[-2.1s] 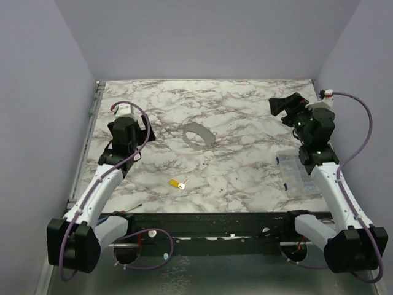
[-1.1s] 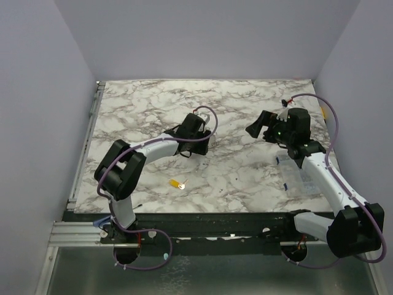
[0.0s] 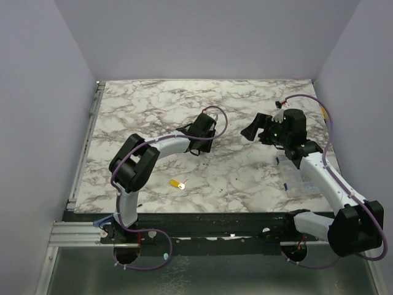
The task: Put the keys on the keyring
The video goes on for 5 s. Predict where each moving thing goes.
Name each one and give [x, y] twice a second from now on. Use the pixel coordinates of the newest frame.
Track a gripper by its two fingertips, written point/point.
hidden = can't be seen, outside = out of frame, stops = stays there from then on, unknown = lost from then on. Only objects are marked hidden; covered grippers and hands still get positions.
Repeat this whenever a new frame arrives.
metal keyring plate: [199, 136] hidden hidden hidden hidden hidden [201, 138] [210, 144] [212, 159] [212, 155] [212, 153]
robot's left gripper: [204, 146]/[209, 148] [204, 144]/[213, 147] [205, 142]/[213, 145] [205, 144]/[209, 146] [208, 145]/[208, 145] [208, 137]/[208, 137] [202, 132]/[202, 132] [207, 134]/[207, 134] [210, 143]/[210, 143] stops
robot's right gripper: [242, 132]/[258, 135] [242, 132]/[258, 135] [242, 132]/[258, 135] [241, 132]/[258, 135] [241, 133]/[257, 136] [240, 133]/[256, 136] [237, 132]/[251, 129] [228, 144]/[234, 130] [228, 136]/[229, 125] [222, 141]/[221, 133] [219, 141]/[216, 130]

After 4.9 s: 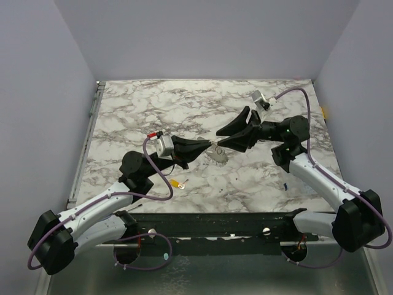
metal keyring plate: [212, 152] [210, 155] [208, 152] [208, 150] [207, 149] [208, 146] [214, 141] [233, 145] [238, 141] [239, 141] [241, 144]
robot's left gripper: [211, 142]/[211, 142] [209, 140]/[209, 140] [206, 136]/[206, 136] [205, 136]/[205, 136] [204, 135]/[204, 135] [201, 131]/[207, 139] [199, 125]/[211, 145] [200, 134]/[211, 154] [188, 154]/[203, 160] [177, 170]/[189, 171] [165, 179]/[183, 179]
robot's right gripper: [219, 143]/[216, 133] [215, 142]/[213, 127] [207, 143]/[207, 132] [204, 143]/[204, 134] [202, 138]/[202, 136] [203, 136]/[204, 135] [209, 137]/[210, 135] [223, 142]/[224, 140] [229, 138]/[230, 136] [230, 139]/[231, 137] [231, 141]/[232, 139]

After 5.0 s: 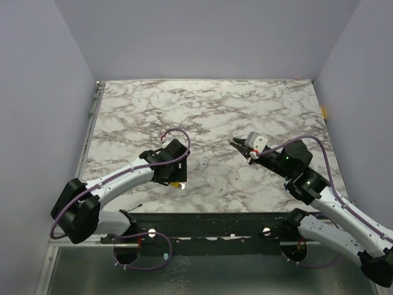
key with yellow tag: [178, 184] [178, 184] [179, 184] [180, 183] hidden hidden [195, 169] [195, 169] [195, 168] stops
robot's left gripper: [165, 179]/[183, 179] [166, 183]/[180, 183] [176, 179]/[179, 179] [180, 166]/[180, 166] [183, 153]/[183, 153] [187, 163]/[196, 166] [184, 163]/[200, 164] [186, 170]/[195, 167] [180, 168]/[190, 163] [180, 169]/[189, 164] [186, 170]/[193, 165]

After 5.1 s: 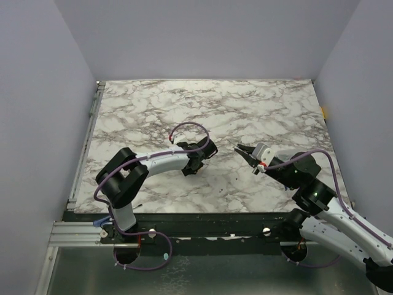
metal keyring plate: [245, 149] [245, 149] [244, 149] [244, 150] [242, 150] [241, 149] [241, 146] [240, 140] [242, 141] [242, 142] [243, 144]
key with yellow tag: [198, 168] [199, 167] [200, 168] [197, 168] [198, 162] [204, 160] [210, 154] [213, 170] [221, 172] [225, 172] [227, 173]
robot's left gripper: [188, 170]/[194, 166] [192, 169]/[193, 168] [192, 169]/[192, 169] [188, 168]/[188, 168] [192, 155]/[192, 155] [199, 156]/[199, 156] [209, 151]/[209, 151] [212, 167]/[212, 167] [220, 165]/[220, 165] [224, 165]/[224, 165] [224, 167]/[224, 167]
robot's right gripper: [236, 147]/[237, 145] [236, 147]/[237, 145] [236, 147]/[237, 146] [234, 148]/[235, 146] [230, 148]/[231, 146] [228, 147]/[229, 145] [226, 143]/[227, 142] [229, 139]/[230, 137] [230, 143]/[230, 142] [232, 148]/[232, 146] [232, 154]/[232, 152]

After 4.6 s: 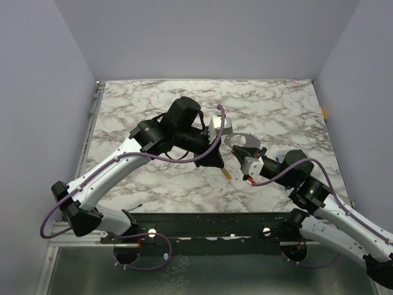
key with yellow tag: [225, 173] [227, 173] [229, 174] [229, 173] [231, 173] [233, 172] [233, 171] [234, 169] [232, 168] stops
robot's left gripper: [224, 165]/[224, 165] [225, 167]/[225, 167] [228, 166]/[228, 166] [229, 165]/[229, 165] [230, 166]/[230, 166] [232, 163]/[232, 163] [233, 163]/[233, 163] [234, 161]/[234, 161] [232, 161]/[232, 161] stops
robot's right gripper: [232, 149]/[232, 147] [232, 154]/[233, 152] [232, 159]/[233, 157] stops

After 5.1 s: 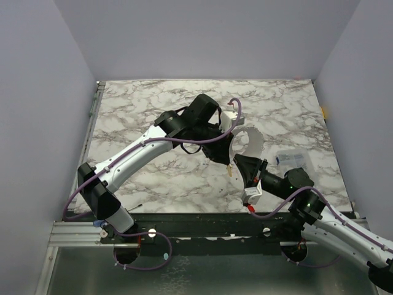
metal keyring plate: [246, 143] [244, 142] [241, 143] [239, 145] [239, 144] [240, 143] [240, 143] [239, 143] [239, 148] [239, 152] hidden
key with yellow tag: [230, 169] [228, 165] [226, 163] [224, 164] [225, 160] [225, 157] [225, 157] [225, 158] hidden hidden hidden
robot's left gripper: [228, 161]/[230, 163] [220, 151]/[230, 165] [203, 144]/[213, 163] [207, 136]/[214, 160] [221, 146]/[224, 165] [228, 151]/[231, 163] [225, 148]/[228, 156] [227, 149]/[229, 154] [228, 151]/[228, 151] [223, 158]/[223, 158] [222, 159]/[222, 159]
robot's right gripper: [234, 157]/[235, 156] [233, 158]/[234, 156] [232, 151]/[233, 149] [228, 156]/[228, 154] [229, 153]/[229, 151] [230, 149]/[231, 147] [230, 149]/[230, 147] [228, 150]/[229, 148] [229, 150]/[229, 148] [225, 163]/[227, 150] [223, 164]/[223, 157]

